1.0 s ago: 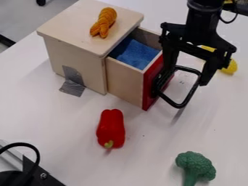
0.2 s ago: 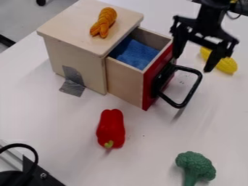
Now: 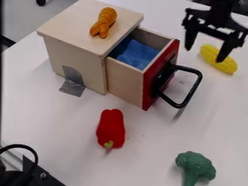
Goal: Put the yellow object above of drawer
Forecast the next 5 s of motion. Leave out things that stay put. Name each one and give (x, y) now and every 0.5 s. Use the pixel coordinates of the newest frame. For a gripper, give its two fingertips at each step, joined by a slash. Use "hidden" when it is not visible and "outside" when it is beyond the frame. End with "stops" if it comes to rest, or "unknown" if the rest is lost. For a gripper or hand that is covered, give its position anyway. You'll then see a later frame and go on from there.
yellow toy corn cob: (219, 59) (219, 59) (219, 59) (213, 61) (210, 61) (208, 61) (207, 61) (205, 60) (207, 61) (210, 45) hidden
black robot gripper: (188, 50)/(219, 62) (212, 45)/(241, 53) (222, 47)/(247, 50) (218, 54)/(243, 57) (214, 54)/(239, 56) (208, 54)/(233, 55) (200, 63)/(224, 64) (193, 69)/(216, 70) (195, 68)/(215, 69) (198, 52)/(217, 57) outside

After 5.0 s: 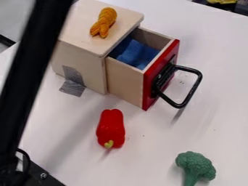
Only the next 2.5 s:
yellow toy corn cob: hidden hidden (81, 0) (75, 14) (74, 19) (74, 19)
black robot gripper: outside outside (65, 4)/(88, 13) (60, 19)/(81, 28) (59, 25)/(79, 34) (56, 28)/(81, 38)

